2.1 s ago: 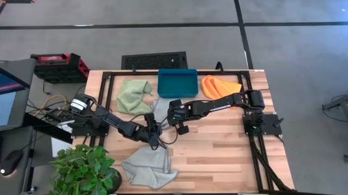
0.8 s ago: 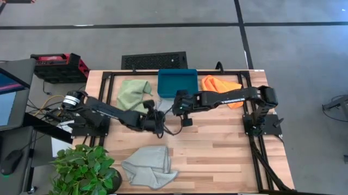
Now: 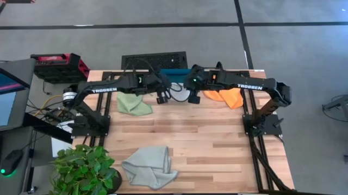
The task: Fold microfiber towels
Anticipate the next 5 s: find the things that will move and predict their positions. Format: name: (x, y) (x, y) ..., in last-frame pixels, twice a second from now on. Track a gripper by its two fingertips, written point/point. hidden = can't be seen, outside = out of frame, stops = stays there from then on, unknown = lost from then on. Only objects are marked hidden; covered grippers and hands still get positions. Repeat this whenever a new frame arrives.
light gray towel: (178, 91) (178, 88) (178, 87) (178, 83) (180, 81) stops
robot's left gripper: (166, 83)/(166, 83) (169, 78)/(169, 78) (168, 73)/(168, 73) (169, 71)/(169, 71) (167, 69)/(167, 70) (169, 70)/(170, 72) (168, 69)/(170, 74) (171, 78)/(172, 83) (164, 109)/(165, 114) (162, 122)/(162, 128) (161, 119)/(161, 125)
robot's right gripper: (188, 85)/(188, 84) (191, 79)/(191, 79) (189, 77)/(189, 76) (189, 74)/(189, 73) (191, 71)/(191, 70) (191, 71)/(191, 69) (193, 68)/(196, 62) (197, 71)/(200, 64) (206, 99)/(206, 91) (205, 98)/(208, 91) (193, 85)/(196, 78)

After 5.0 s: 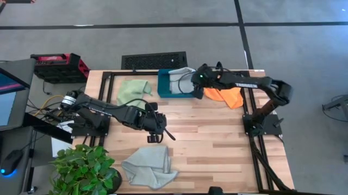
orange towel: (223, 91) (223, 91) (223, 91) (223, 91) (223, 91) (223, 91) (223, 91) (223, 91) (223, 91) (223, 97) (213, 114)
robot's left gripper: (161, 119)/(161, 125) (161, 117)/(161, 123) (160, 117)/(161, 123) (160, 117)/(161, 123) (160, 117)/(161, 123) (159, 117)/(160, 123) (159, 116)/(159, 122) (159, 116)/(160, 122) (159, 116)/(160, 122) (157, 118)/(158, 124) (173, 123)/(173, 128)
robot's right gripper: (193, 85)/(196, 78) (188, 84)/(190, 78) (188, 85)/(189, 79) (191, 90)/(193, 83) (191, 94)/(192, 88) (197, 85)/(199, 78) (211, 95)/(213, 89) (208, 97)/(210, 90) (210, 97)/(212, 93) (209, 110)/(209, 109) (201, 121)/(201, 121)

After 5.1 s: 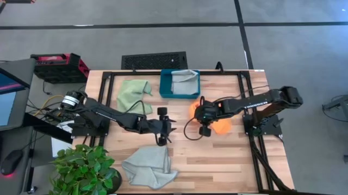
orange towel: (210, 118) (200, 121) (194, 122) (192, 123) (190, 124) (186, 126) (184, 127) (185, 127) (185, 127) (184, 127) (181, 127)
robot's left gripper: (176, 122)/(177, 128) (178, 118)/(178, 123) (176, 112)/(178, 118) (175, 107)/(177, 112) (176, 109)/(176, 109) (169, 114)/(169, 114) (167, 115)/(167, 115) (167, 114)/(167, 114) (167, 116)/(167, 116) (168, 115)/(168, 115) (167, 109)/(167, 109)
robot's right gripper: (198, 121)/(198, 121) (187, 120)/(187, 120) (182, 119)/(182, 118) (181, 118)/(181, 118) (182, 118)/(182, 118) (182, 123)/(182, 118) (176, 124)/(177, 119) (170, 121)/(171, 116) (173, 119)/(175, 115) (176, 123)/(177, 120) (175, 132)/(177, 128)

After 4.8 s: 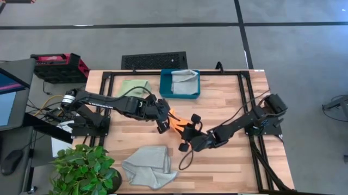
orange towel: (182, 127) (178, 128) (174, 128) (173, 127) (173, 127) (172, 128) (172, 128) (172, 128) (173, 128) (181, 122) (188, 111)
robot's left gripper: (167, 114)/(167, 114) (169, 108)/(169, 108) (168, 107)/(168, 107) (168, 107)/(168, 107) (167, 108)/(167, 108) (167, 109)/(167, 109) (167, 109)/(167, 109) (166, 109)/(166, 109) (166, 109)/(166, 109) (157, 108)/(157, 108) (160, 94)/(160, 94)
robot's right gripper: (175, 128)/(177, 125) (172, 131)/(174, 127) (169, 134)/(170, 130) (167, 135)/(169, 131) (170, 129)/(172, 126) (167, 132)/(168, 128) (170, 139)/(171, 135) (171, 139)/(171, 136) (173, 137)/(173, 136) (197, 124)/(197, 124) (214, 97)/(214, 97)

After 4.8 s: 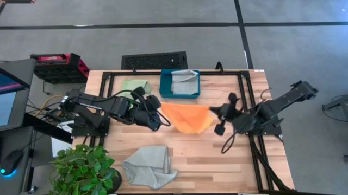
orange towel: (187, 116) (189, 102) (189, 96) (188, 94) (185, 107) (182, 121) (181, 130) (180, 132) (180, 128) (180, 126) (180, 123)
robot's left gripper: (157, 102)/(157, 102) (164, 85)/(164, 85) (164, 78)/(164, 78) (164, 75)/(164, 75) (159, 101)/(159, 101) (161, 134)/(161, 134) (158, 160)/(158, 160) (157, 151)/(157, 151) (157, 129)/(157, 129) (156, 117)/(156, 117) (157, 114)/(157, 114)
robot's right gripper: (209, 108)/(209, 108) (216, 86)/(216, 86) (218, 84)/(218, 84) (218, 77)/(218, 77) (211, 107)/(211, 107) (208, 136)/(208, 136) (204, 162)/(204, 161) (202, 151)/(202, 151) (204, 126)/(204, 126) (204, 117)/(204, 117) (204, 112)/(204, 110)

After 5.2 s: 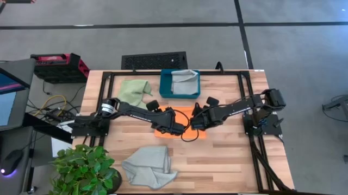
orange towel: (181, 122) (181, 122) (181, 122) (181, 122) (181, 122) (181, 122) (183, 122) (188, 122) (192, 121) (196, 121) (197, 121)
robot's left gripper: (157, 112)/(157, 113) (153, 108)/(155, 112) (149, 130)/(149, 133) (156, 133)/(155, 137) (160, 133)/(159, 137) (157, 133)/(157, 136) (164, 131)/(164, 131) (178, 125)/(178, 125) (194, 120)/(194, 120) (202, 118)/(202, 118) (206, 119)/(206, 119)
robot's right gripper: (203, 110)/(204, 108) (202, 110)/(205, 105) (202, 127)/(204, 121) (202, 135)/(203, 129) (202, 135)/(203, 129) (202, 135)/(203, 129) (203, 135)/(204, 129) (205, 133)/(207, 127) (207, 129)/(209, 123) (207, 129)/(209, 123) (210, 127)/(212, 121)

